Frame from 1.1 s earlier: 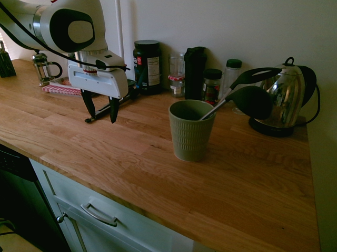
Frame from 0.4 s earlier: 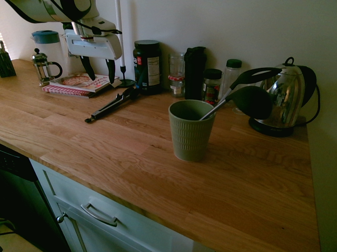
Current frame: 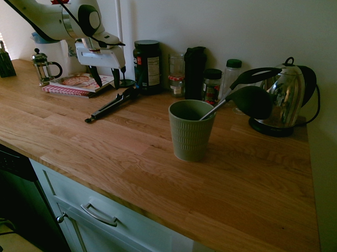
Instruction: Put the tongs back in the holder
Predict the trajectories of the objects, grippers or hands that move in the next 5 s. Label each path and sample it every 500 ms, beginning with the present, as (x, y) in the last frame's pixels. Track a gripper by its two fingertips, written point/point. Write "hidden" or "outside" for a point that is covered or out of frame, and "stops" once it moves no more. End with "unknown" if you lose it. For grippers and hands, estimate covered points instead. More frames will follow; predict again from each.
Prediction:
black and steel tongs: (114, 103) (114, 103) (114, 103) (113, 103) (117, 94) (123, 80) (132, 50) (141, 16) (179, 16) (203, 41) (206, 72)
robot gripper: (101, 87)/(117, 89) (105, 93)/(121, 96) (110, 96)/(121, 98) (114, 98)/(119, 99) (117, 88)/(121, 89) (120, 73)/(123, 74) outside outside outside (199, 30)/(202, 29) (197, 66)/(202, 68)

